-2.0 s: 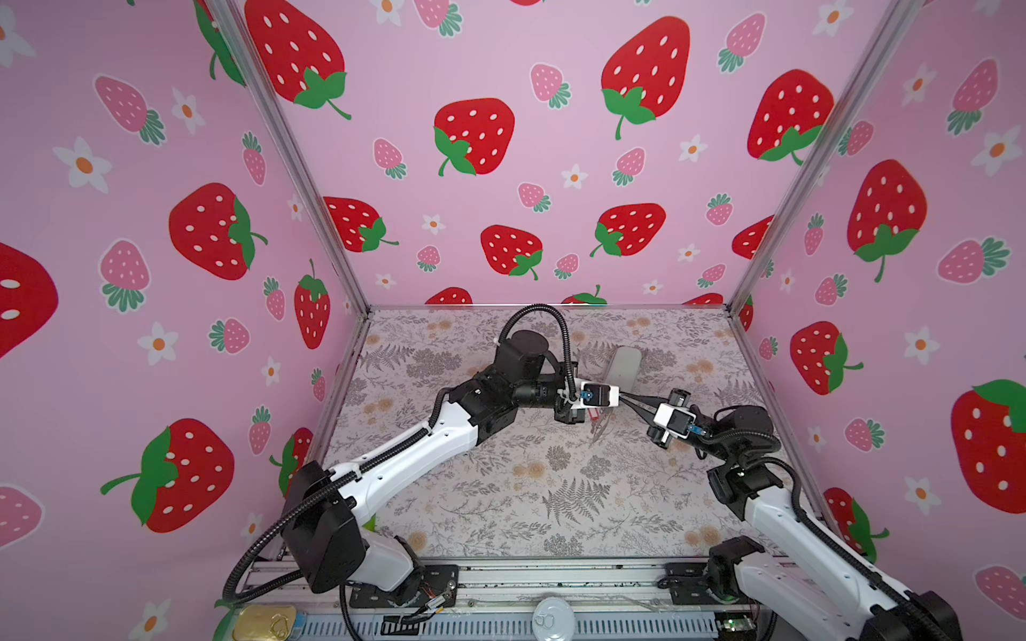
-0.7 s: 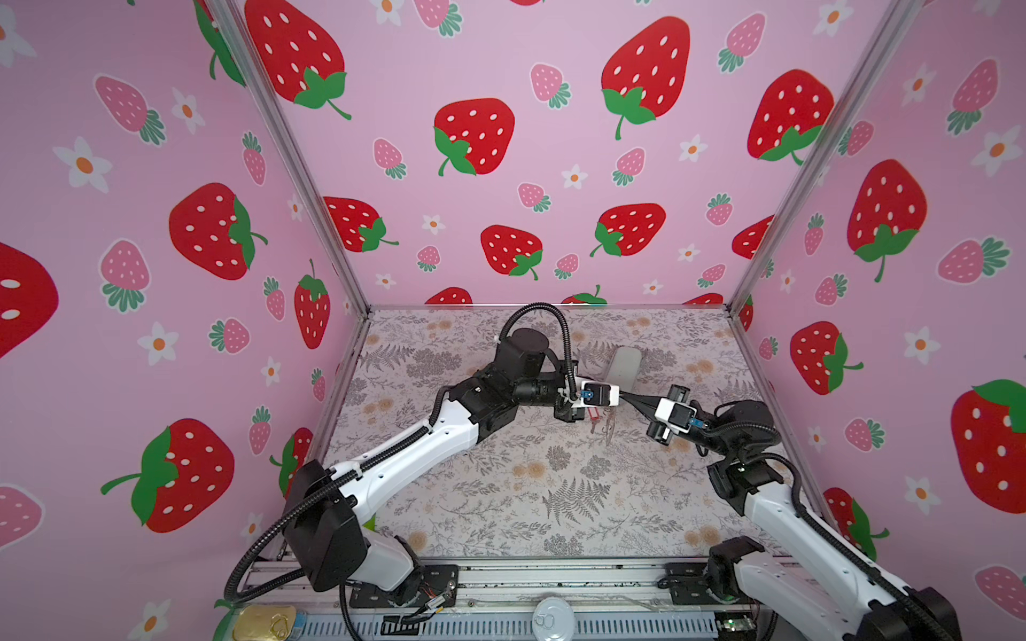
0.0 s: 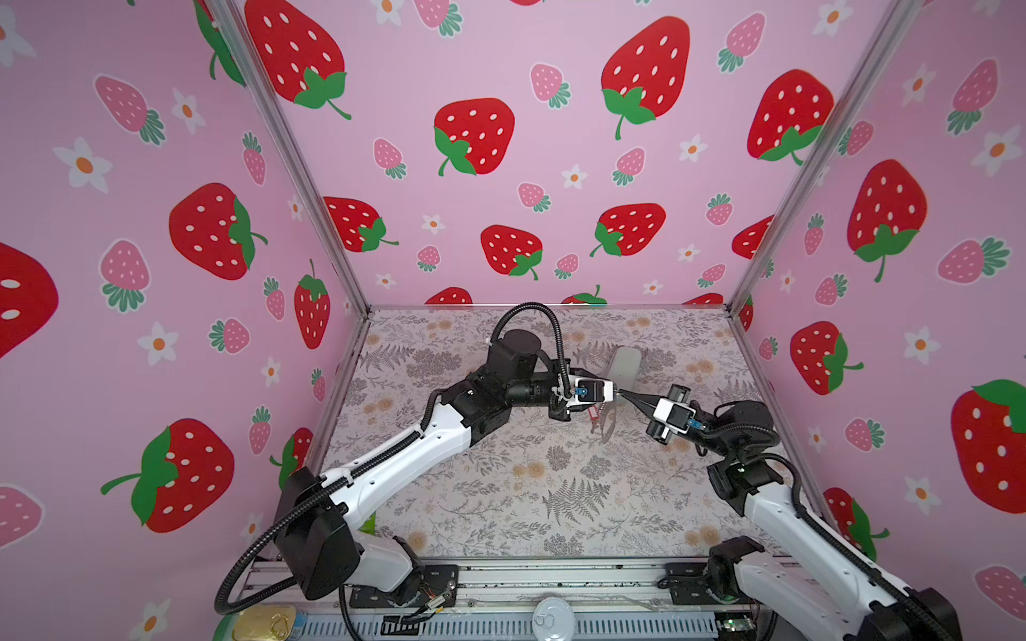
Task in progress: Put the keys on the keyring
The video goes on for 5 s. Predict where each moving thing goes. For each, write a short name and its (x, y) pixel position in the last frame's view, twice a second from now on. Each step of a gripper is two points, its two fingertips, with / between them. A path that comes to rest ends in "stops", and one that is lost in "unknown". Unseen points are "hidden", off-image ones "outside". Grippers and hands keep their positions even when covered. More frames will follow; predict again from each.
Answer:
large metal keyring: (609, 417) (606, 415) (608, 416) (609, 415) (609, 415) (609, 415) (610, 416) (621, 412) (638, 412) stops
robot's left gripper: (609, 383)/(609, 396) (610, 384)/(610, 392) (612, 390)/(612, 390) (615, 390)/(615, 390) (616, 390)/(616, 390) (616, 390)/(616, 390) (615, 384)/(615, 393) (579, 365)/(583, 378) (582, 400)/(585, 408) (595, 413)/(598, 423) (595, 413)/(598, 422)
robot's right gripper: (620, 390)/(620, 390) (619, 392)/(619, 392) (618, 392)/(618, 392) (618, 393)/(620, 389) (620, 392)/(621, 389) (620, 391)/(620, 391) (621, 390)/(621, 390) (631, 389)/(631, 389) (654, 388)/(654, 388) stops

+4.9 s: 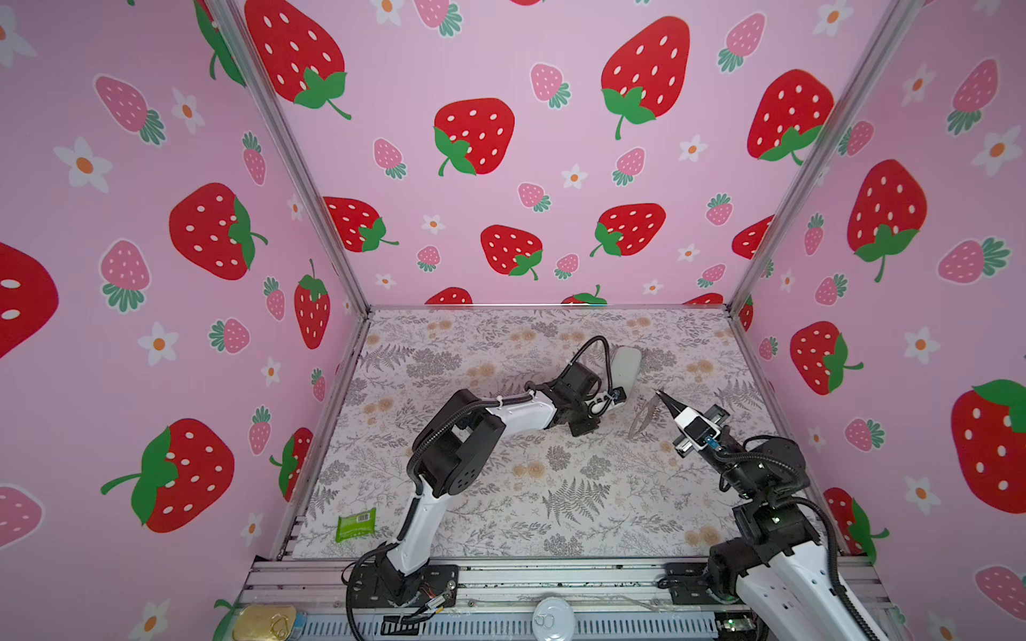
key with red tag: hidden hidden hidden hidden hidden (577, 386) hidden (600, 389) (603, 391) stops
large metal keyring: (644, 415) (646, 415) (646, 415) (645, 415) (633, 420) (619, 426) stops
robot's left gripper: (595, 412)/(598, 422) (599, 412)/(602, 421) (599, 415)/(600, 418) (601, 416)/(601, 416) (585, 396)/(585, 396) (581, 375)/(581, 375) (589, 386)/(589, 386) (605, 392)/(605, 392) (606, 390)/(606, 390) (613, 395)/(613, 395) (615, 396)/(615, 396)
robot's right gripper: (659, 393)/(659, 393) (659, 393)/(659, 393) (659, 393)/(659, 393) (659, 393)/(659, 393) (650, 398)/(650, 398) (628, 404)/(628, 404) (619, 403)/(619, 403) (620, 400)/(620, 400) stops

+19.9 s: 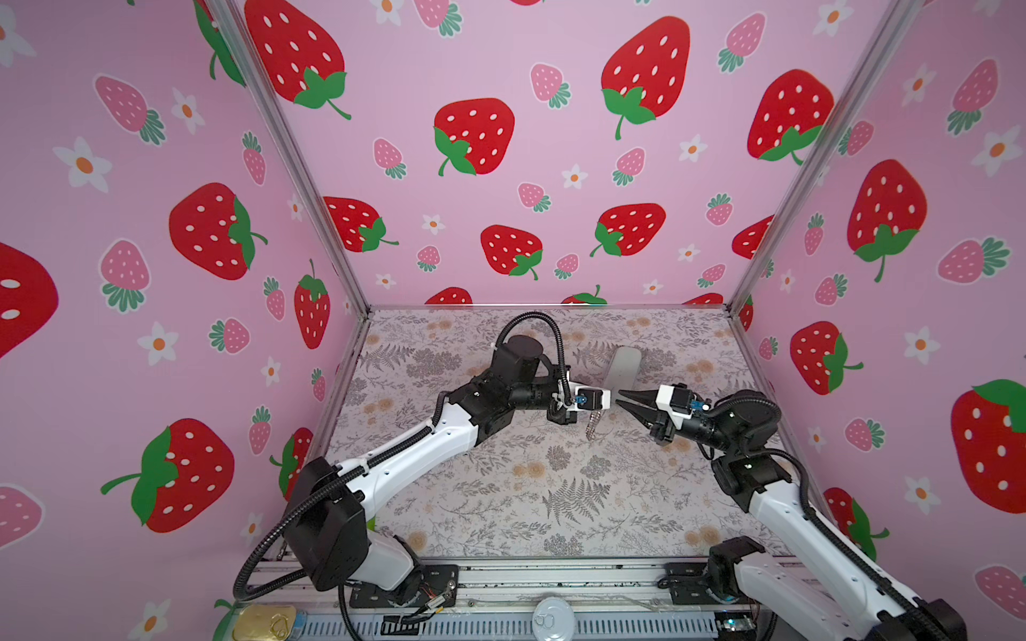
large metal keyring: (595, 417) (601, 417) (604, 417) (604, 418) (606, 417) (607, 413) (611, 403) stops
robot's left gripper: (605, 394)/(605, 394) (607, 391)/(607, 391) (609, 393)/(609, 393) (609, 397)/(609, 397) (609, 392)/(609, 392) (610, 378)/(610, 378) stops
robot's right gripper: (617, 400)/(619, 393) (612, 402)/(615, 394) (611, 399)/(614, 392) (611, 398)/(613, 395) (613, 395)/(613, 395) (618, 386)/(618, 386) (624, 381)/(624, 381) stops

